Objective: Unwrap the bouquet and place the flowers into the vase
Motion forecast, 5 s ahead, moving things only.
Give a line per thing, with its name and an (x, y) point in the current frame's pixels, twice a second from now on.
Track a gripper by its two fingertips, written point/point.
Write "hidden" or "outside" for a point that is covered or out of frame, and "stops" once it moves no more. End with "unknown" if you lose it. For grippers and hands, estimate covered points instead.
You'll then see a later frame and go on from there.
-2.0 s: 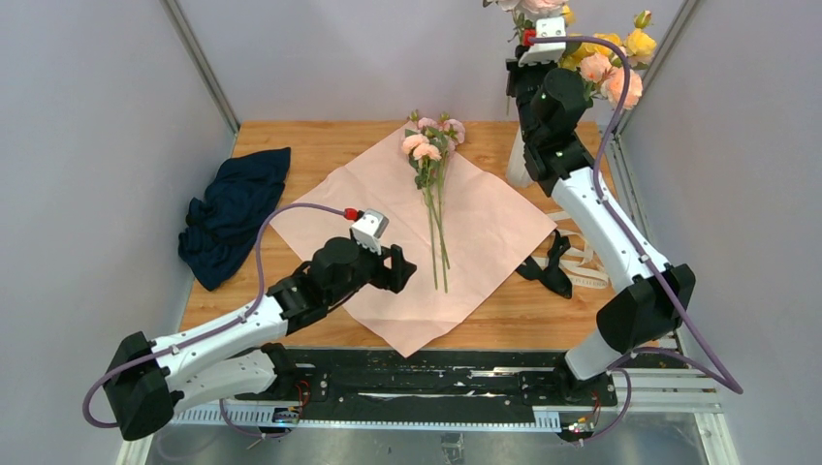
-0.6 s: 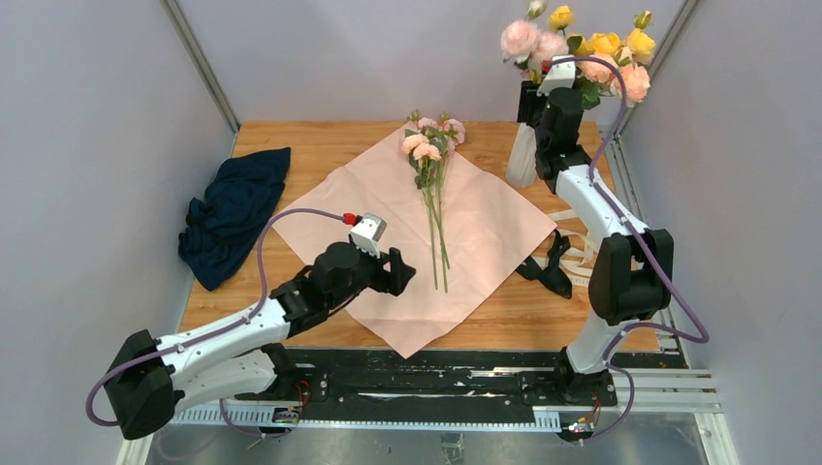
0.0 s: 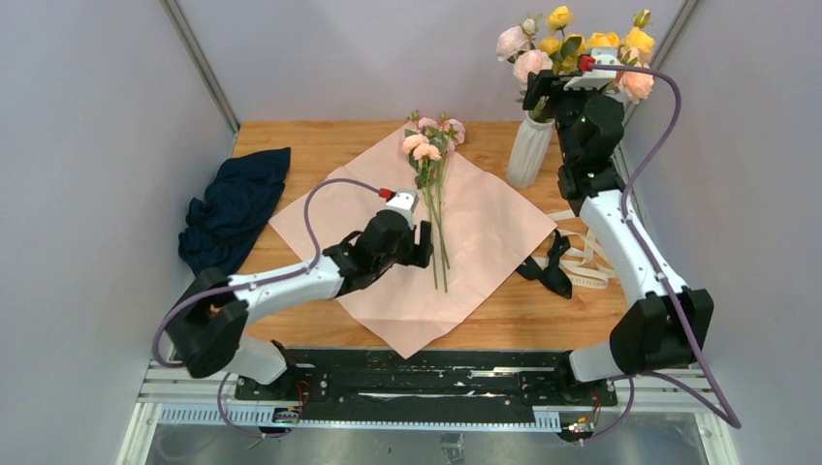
peach rose stem: (426, 197) (426, 196) (422, 191) (410, 181) (412, 176) (409, 170) (405, 157) (436, 98) (483, 64) (516, 55) (548, 46)
robot's left gripper: (405, 240)/(432, 247) (419, 232)/(434, 233) (431, 231)/(431, 231) (406, 214)/(406, 214) (400, 211)/(400, 211) (408, 213)/(408, 214) (405, 217)/(406, 217) (376, 222)/(409, 228) (383, 228)/(414, 236) (382, 232)/(413, 241) (396, 229)/(427, 238)
robot's right gripper: (530, 73)/(567, 72) (536, 83)/(568, 81) (539, 97)/(569, 95) (475, 121)/(507, 113) (421, 184)/(447, 181) (398, 187)/(419, 183) (403, 183)/(403, 183) (436, 129)/(436, 129) (527, 60)/(527, 60) (536, 31)/(536, 31) (549, 30)/(549, 30)

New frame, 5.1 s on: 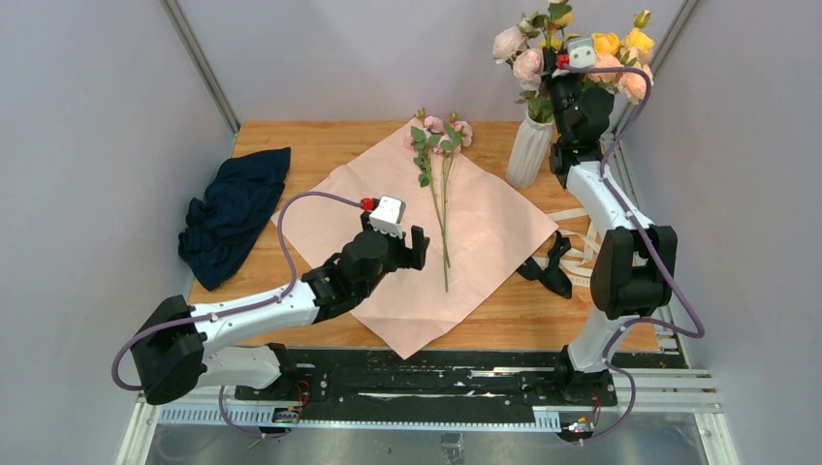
peach rose stem: (552, 45) (541, 61) (551, 65) (555, 79) (551, 88) stops
pink rose stem: (448, 193) (448, 193) (448, 193) (448, 193) (448, 193) (448, 193) (448, 193) (449, 194) (450, 198) (434, 207) (434, 208)
robot's left gripper: (398, 228)/(429, 238) (400, 229)/(431, 239) (405, 233)/(435, 243) (406, 234)/(436, 244) (409, 237)/(438, 247) (412, 206)/(447, 211) (423, 194)/(449, 194) (433, 214)/(447, 215) (440, 217)/(440, 217) (403, 223)/(423, 224) (404, 232)/(416, 233)
robot's right gripper: (547, 46)/(547, 46) (533, 67)/(562, 62) (543, 56)/(578, 50) (547, 70)/(547, 70) (529, 78)/(564, 72) (538, 84)/(577, 77) (544, 92)/(586, 81) (521, 112)/(558, 97) (487, 132)/(519, 116) (447, 160)/(475, 145) (449, 165)/(477, 151)

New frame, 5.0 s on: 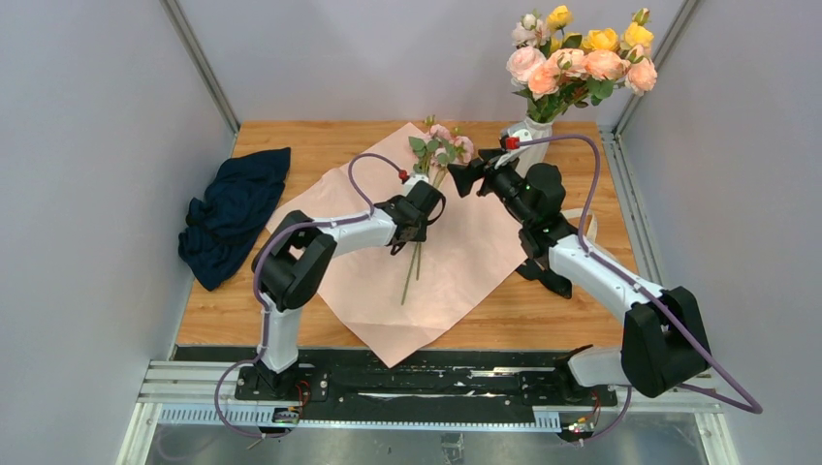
pink rose stem: (425, 189) (425, 189) (425, 189) (420, 185) (412, 179) (406, 172) (408, 165) (414, 147) (460, 61) (483, 40) (506, 33)
robot's left gripper: (405, 230)/(417, 231) (402, 233)/(418, 234) (409, 210)/(424, 210) (410, 208)/(423, 207) (413, 217)/(413, 217) (405, 211)/(405, 211) (409, 209)/(409, 209) (389, 211)/(416, 219) (395, 241)/(420, 250) (396, 245)/(421, 254) (401, 248)/(425, 258)
robot's right gripper: (449, 164)/(476, 151) (449, 167)/(476, 154) (448, 171)/(475, 159) (448, 173)/(474, 161) (443, 178)/(469, 167) (416, 174)/(442, 164) (402, 179)/(403, 179) (404, 174)/(404, 174) (471, 41)/(471, 41) (477, 41)/(477, 40) (501, 36)/(502, 36)

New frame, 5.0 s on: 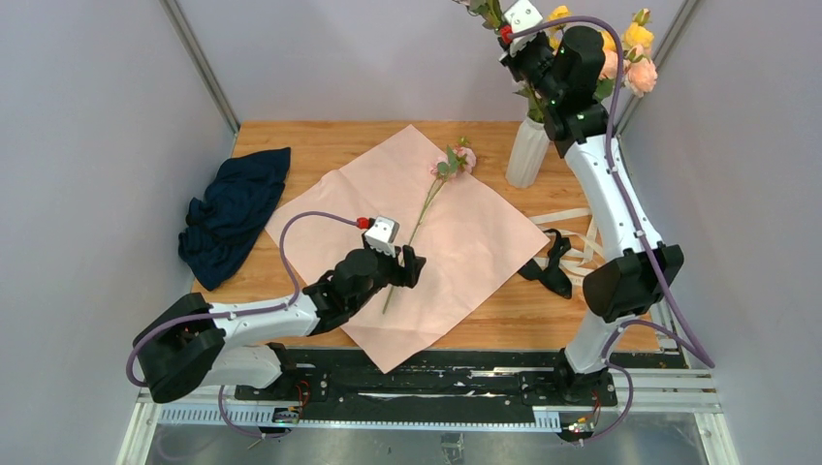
pink rose stem: (506, 33) (507, 56) (529, 63) (523, 69) (521, 76) stops
robot's left gripper: (401, 248)/(425, 258) (402, 251)/(426, 260) (405, 255)/(428, 265) (407, 257)/(430, 267) (410, 257)/(433, 268) (411, 258)/(433, 268) (410, 256)/(433, 266) (395, 240)/(428, 247) (393, 210)/(425, 212) (406, 206)/(425, 213) (417, 234)/(417, 234)
robot's right gripper: (502, 36)/(502, 36) (503, 71)/(503, 71) (525, 76)/(525, 76) (508, 90)/(531, 78) (507, 78)/(533, 64) (518, 70)/(518, 70) (517, 76)/(517, 76) (500, 86)/(530, 71) (493, 90)/(525, 73) (486, 116)/(519, 97) (481, 145)/(513, 124)

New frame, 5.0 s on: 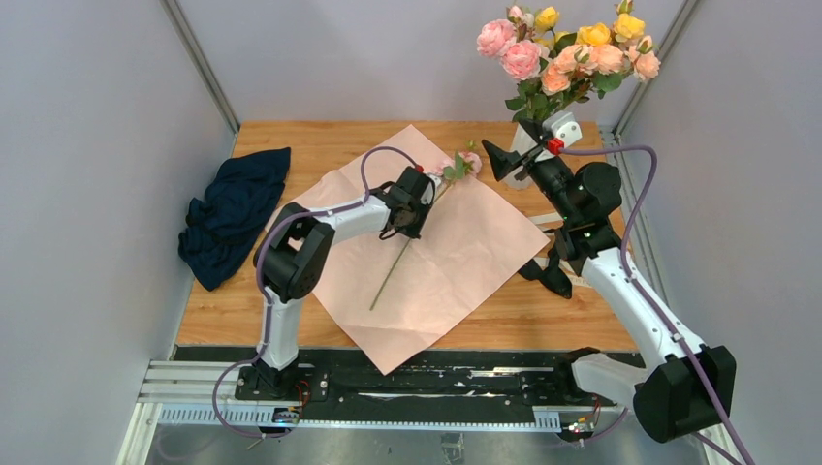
pink rose stem: (425, 215) (423, 212) (434, 184) (432, 176) (446, 175) (429, 160) (436, 114) (511, 51) (546, 24) (555, 21) (550, 33)
robot's left gripper: (416, 233)/(417, 234) (412, 230)/(412, 230) (427, 217)/(427, 217) (422, 212)/(422, 212) (433, 201)/(434, 201) (421, 204)/(422, 204) (395, 198)/(428, 211) (375, 222)/(411, 232) (379, 228)/(414, 239) (388, 225)/(422, 237) (390, 224)/(425, 236)
robot's right gripper: (483, 139)/(515, 118) (461, 170)/(489, 156) (435, 190)/(459, 186) (426, 189)/(448, 185) (427, 183)/(449, 177) (418, 183)/(418, 183) (424, 163)/(424, 163) (510, 66)/(510, 66) (539, 30)/(539, 30) (552, 18)/(552, 18) (537, 50)/(537, 50)

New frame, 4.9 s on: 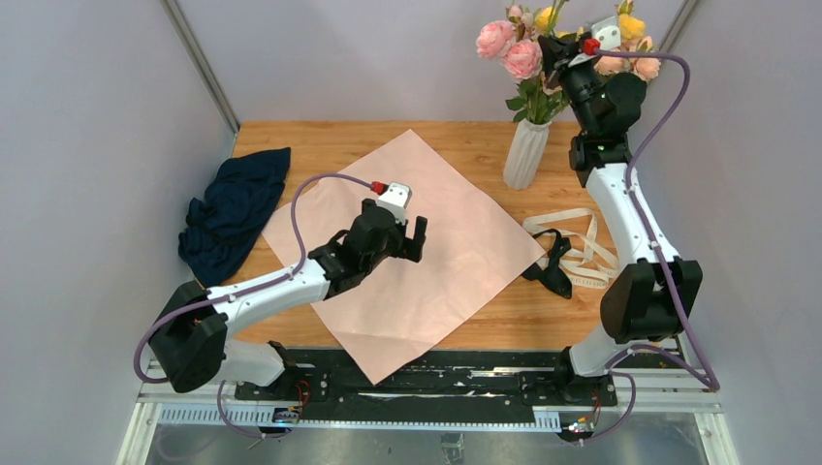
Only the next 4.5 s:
pink rose stem: (552, 28) (542, 45) (547, 52) (552, 60) (545, 67) (537, 77) (538, 82) stops
robot's left gripper: (390, 224)/(425, 236) (393, 230)/(426, 242) (398, 234)/(430, 247) stops
robot's right gripper: (543, 35)/(543, 35) (529, 64)/(537, 61) (535, 56)/(536, 56) (536, 57)/(536, 56) (531, 63)/(531, 62) (518, 68)/(545, 58) (520, 61)/(553, 48) (518, 75)/(552, 63) (524, 68)/(561, 53) (521, 77)/(557, 65)

